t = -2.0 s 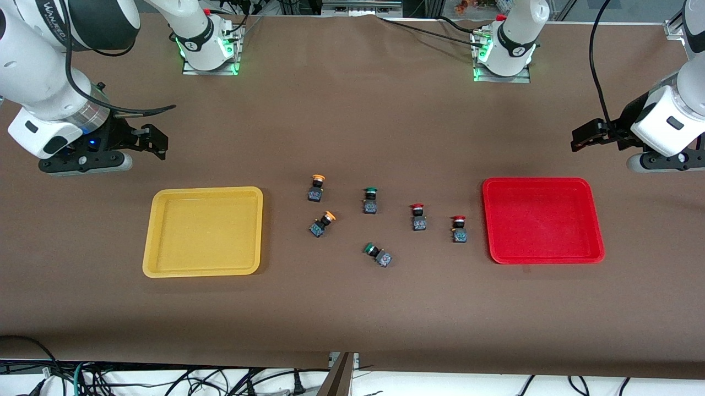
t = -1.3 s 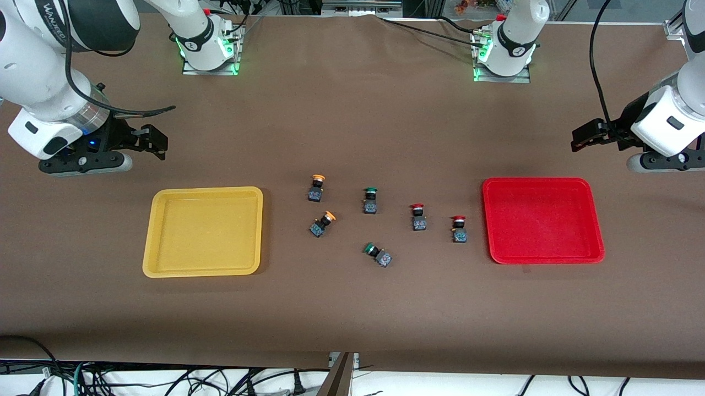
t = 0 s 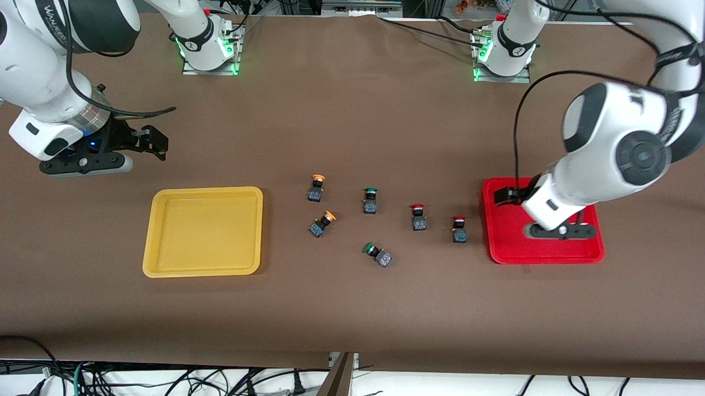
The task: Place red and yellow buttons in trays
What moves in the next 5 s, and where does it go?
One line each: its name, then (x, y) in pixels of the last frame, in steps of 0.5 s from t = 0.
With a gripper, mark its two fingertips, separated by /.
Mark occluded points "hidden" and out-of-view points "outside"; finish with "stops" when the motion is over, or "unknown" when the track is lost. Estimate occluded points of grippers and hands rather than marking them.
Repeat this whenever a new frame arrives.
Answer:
red push button: (459, 229) (459, 229) (459, 229) hidden hidden (459, 229) (487, 230) (566, 230) (580, 222) (581, 217) (575, 217)
robot's left gripper: (500, 202)/(537, 203) (470, 222)/(504, 223) (451, 232)/(482, 234) (447, 227)/(476, 229) (445, 228)/(473, 229) (450, 230)/(465, 231) (470, 230)/(484, 230) (557, 230)/(571, 232) (573, 222)/(586, 224) (571, 215)/(583, 215) (565, 216)/(580, 216)
robot's right gripper: (119, 162)/(162, 158) (119, 162)/(162, 158) (119, 162)/(162, 158) (132, 161)/(174, 156) (140, 163)/(180, 157) (138, 163)/(179, 158) (141, 171)/(181, 165) (156, 183)/(194, 178) (165, 188)/(201, 182) (193, 183)/(229, 177) (239, 177)/(273, 176)

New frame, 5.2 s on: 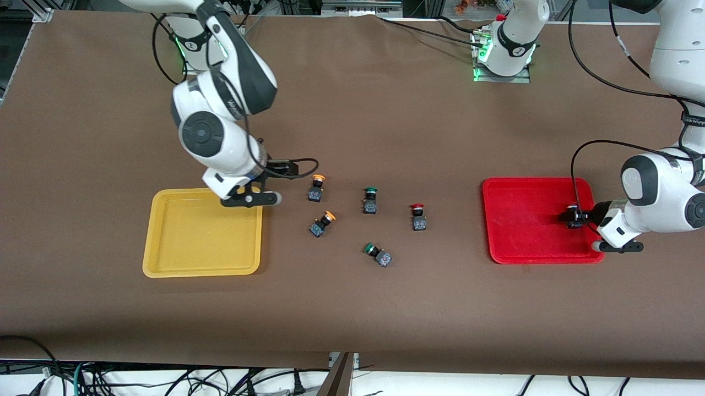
red push button: (419, 217) (419, 217) (419, 217) (419, 217) hidden hidden hidden hidden (532, 224) (527, 218) (523, 218)
yellow push button: (316, 188) hidden hidden (316, 188) (303, 191) (253, 205) (209, 213) (204, 216) stops
robot's left gripper: (560, 218)/(582, 218) (511, 228)/(540, 229) (451, 226)/(480, 225) (411, 218)/(440, 217) (406, 218)/(435, 217) (407, 218)/(429, 216) (411, 219)/(424, 218) (454, 229)/(468, 229) (525, 223)/(538, 226) (518, 216)/(530, 219) (526, 218)/(555, 226)
robot's right gripper: (257, 178)/(290, 176) (300, 181)/(329, 183) (303, 188)/(330, 190) (305, 193)/(329, 194) (307, 197)/(319, 198) (248, 213)/(261, 211) (203, 223)/(216, 220) (197, 225)/(211, 221) (203, 227)/(224, 223) (256, 216)/(278, 217) (304, 218)/(323, 224)

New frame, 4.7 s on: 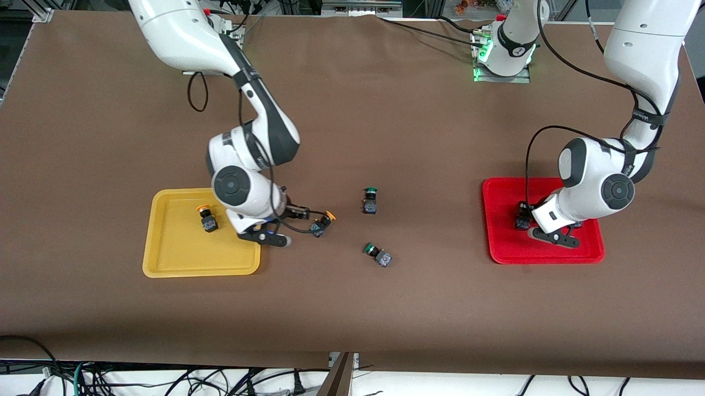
yellow push button: (322, 224) (322, 224) (320, 224) (318, 224) (317, 224) (317, 224) (317, 224) (297, 223) (263, 219) (229, 220) (230, 220)
robot's left gripper: (517, 216)/(533, 220) (537, 219)/(570, 226) (567, 208)/(607, 214) (600, 183)/(647, 188) (577, 162)/(622, 163) (575, 146)/(619, 146) (576, 146)/(620, 146) stops
robot's right gripper: (281, 212)/(302, 216) (309, 220)/(329, 227) (311, 220)/(330, 227) (312, 223)/(324, 227) (312, 223)/(323, 227) (312, 223)/(323, 227) (312, 223)/(323, 227) (307, 222)/(318, 226) (258, 218)/(271, 219) (223, 220)/(236, 219) (220, 220)/(246, 220)

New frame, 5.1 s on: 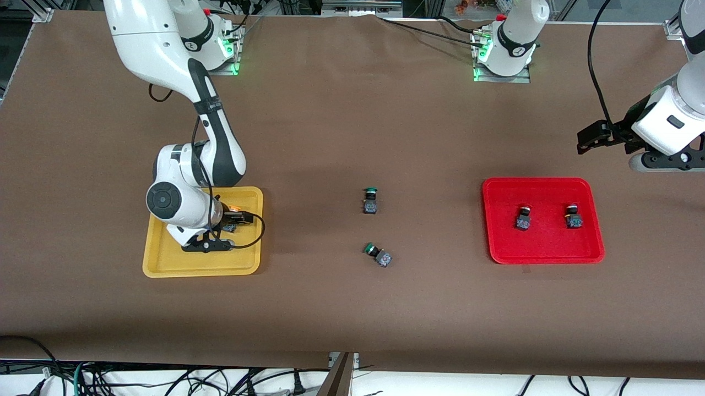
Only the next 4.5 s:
robot's right gripper: (219, 222)/(247, 221) (209, 210)/(240, 207) (146, 165)/(184, 158) (109, 129)/(150, 122) (120, 146)/(160, 139) (106, 158)/(149, 151) (100, 167)/(143, 161) (107, 171)/(150, 165) stops

